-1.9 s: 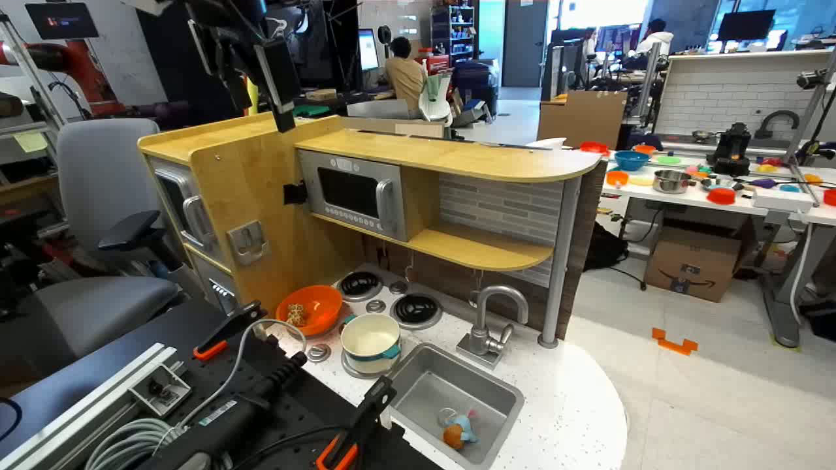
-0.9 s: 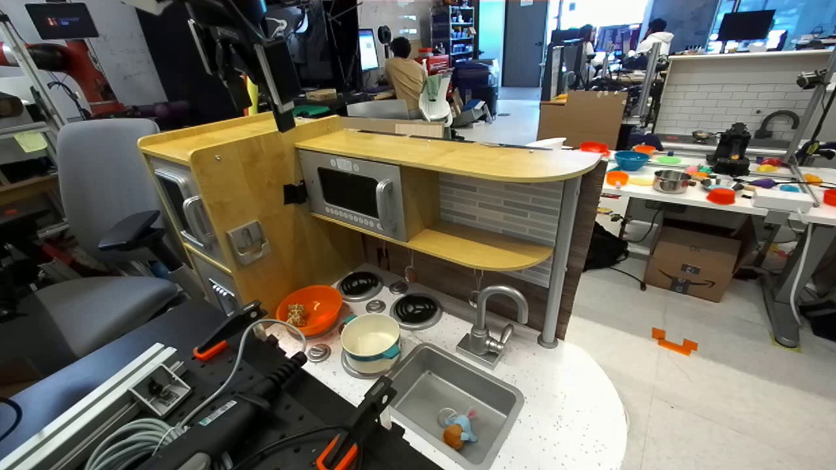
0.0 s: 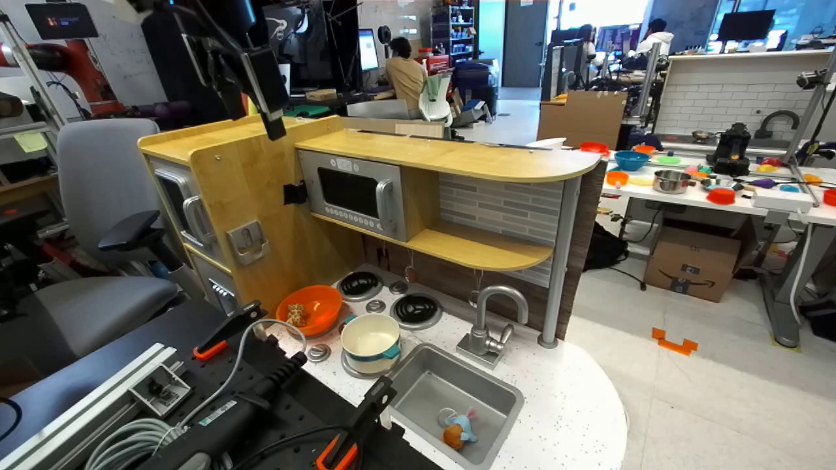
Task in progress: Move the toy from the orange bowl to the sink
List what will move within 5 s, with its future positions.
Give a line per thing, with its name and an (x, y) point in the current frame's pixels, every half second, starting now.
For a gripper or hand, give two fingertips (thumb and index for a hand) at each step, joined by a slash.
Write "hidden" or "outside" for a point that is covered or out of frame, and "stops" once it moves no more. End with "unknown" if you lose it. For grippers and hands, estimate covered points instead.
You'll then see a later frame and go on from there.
white VR controller: hidden hidden hidden hidden (826, 465) (777, 453) (778, 451) (782, 455) (773, 461) (761, 462) (768, 467)
human hand: outside outside outside outside outside (776, 450)/(745, 418) (782, 448)/(748, 416) (789, 452)/(752, 420) (781, 462)/(745, 428) (766, 465)/(731, 429) (775, 468)/(741, 451)
gripper: (278, 136)/(242, 119) (260, 185)/(230, 172) (256, 240)/(227, 229) (266, 265)/(238, 257) (281, 296)/(254, 288) (280, 305)/(252, 300) (286, 306)/(257, 307) (301, 306)/(271, 307) (313, 311)/(282, 313) (317, 312)/(287, 316) (317, 319)/(286, 323)

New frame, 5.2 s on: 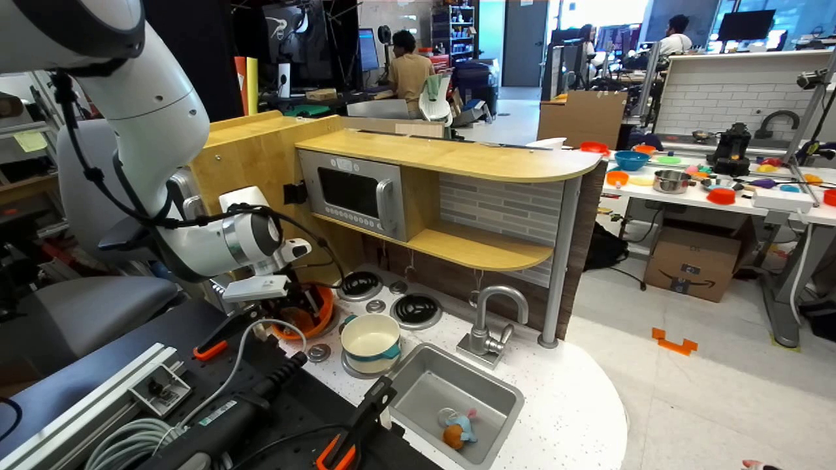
spotted tan plush toy: (297, 319) (298, 320) hidden (315, 312) (304, 296) (306, 290) (340, 302) (374, 319) (406, 338) (428, 349) (439, 361)
gripper: (318, 323)/(286, 327) (314, 333)/(299, 334) (313, 335)/(312, 336) (315, 331)/(315, 331) (302, 308)/(301, 308) (299, 305)/(298, 305) (337, 319)/(336, 319) (367, 342)/(365, 342) (403, 360)/(402, 360) (425, 375)/(424, 374) (434, 383)/(433, 383)

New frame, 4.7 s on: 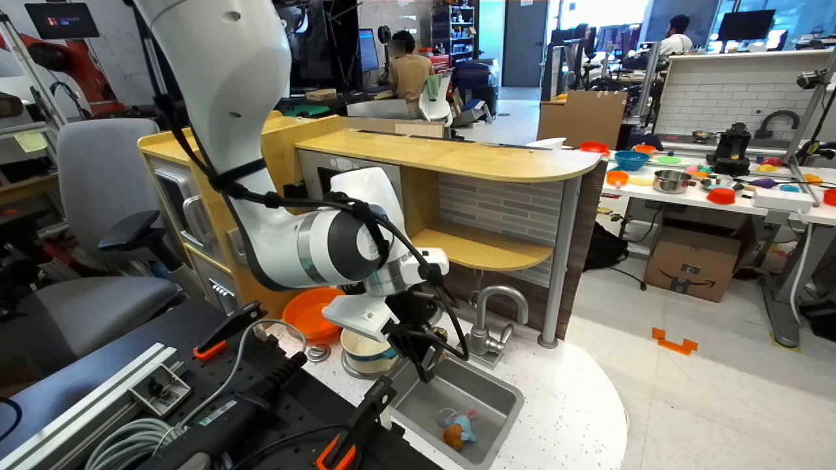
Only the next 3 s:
spotted tan plush toy: (434, 352) (442, 365) (460, 388) (473, 405) stops
gripper: (428, 378)/(427, 377) (438, 389)/(436, 389) (454, 401)/(431, 391) (433, 366)/(398, 354) (378, 331)/(342, 322) (306, 306)/(269, 296) (274, 296)/(237, 289)

